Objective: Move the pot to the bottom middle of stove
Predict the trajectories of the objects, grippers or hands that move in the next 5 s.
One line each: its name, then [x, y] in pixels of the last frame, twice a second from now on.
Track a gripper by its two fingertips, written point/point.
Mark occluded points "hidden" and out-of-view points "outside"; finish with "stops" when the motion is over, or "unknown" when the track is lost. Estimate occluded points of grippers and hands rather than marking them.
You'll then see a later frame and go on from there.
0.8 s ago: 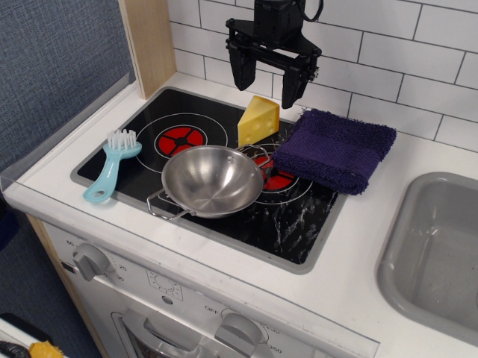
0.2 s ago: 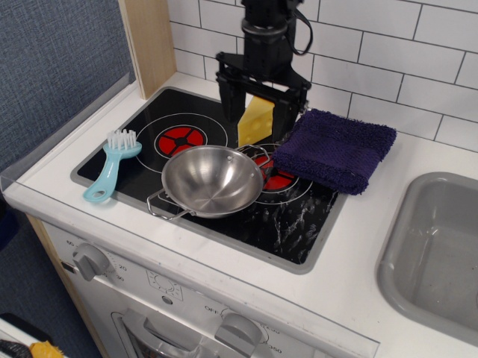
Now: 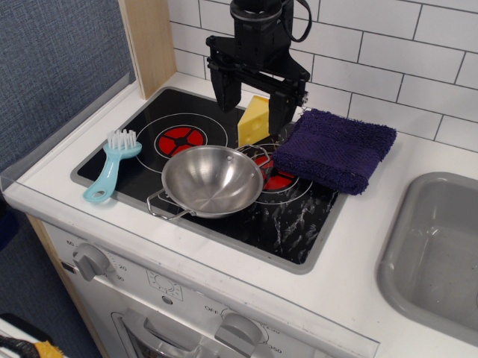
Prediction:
small silver pot: [212, 181] [216, 183] [227, 183] [244, 181] [242, 181] [232, 180] [231, 181] [229, 177] [203, 133] [178, 80] [177, 88]
black robot gripper: [226, 111]/[275, 133] [237, 170]/[283, 196] [246, 212]/[281, 234] [255, 225]/[267, 232] [258, 225]/[267, 230] [247, 200]/[283, 227] [240, 207]/[274, 235] [239, 208]/[259, 229] [228, 151]/[240, 162] [202, 93]/[212, 101] [196, 99]/[210, 109]

